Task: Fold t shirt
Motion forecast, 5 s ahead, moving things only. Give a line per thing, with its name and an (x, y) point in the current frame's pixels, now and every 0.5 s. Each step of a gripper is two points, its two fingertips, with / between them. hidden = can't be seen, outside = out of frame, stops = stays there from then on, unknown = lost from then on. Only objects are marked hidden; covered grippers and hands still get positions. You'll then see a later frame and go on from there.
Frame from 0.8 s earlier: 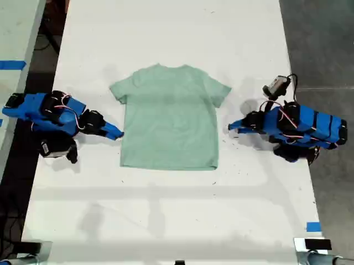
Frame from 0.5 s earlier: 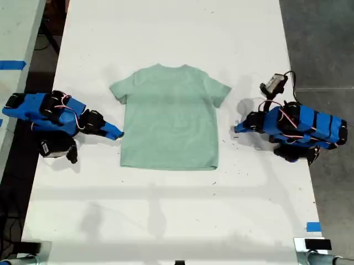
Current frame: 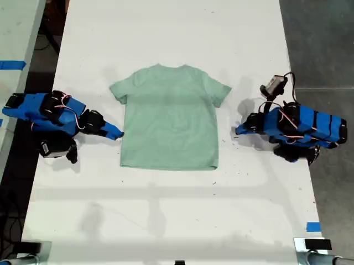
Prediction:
mint green t-shirt: (170, 115) (170, 115) (170, 115) (172, 115) (175, 115) (179, 115) (177, 116) stops
robot's right gripper: (241, 133)/(240, 133) (241, 134)/(240, 133) (242, 101)/(232, 98) (235, 80)/(226, 77) (242, 90)/(239, 89) (232, 77)/(230, 76) (192, 96)/(187, 96) (213, 86)/(211, 86) (239, 130)/(239, 130) (239, 134)/(238, 134) (239, 134)/(238, 134)

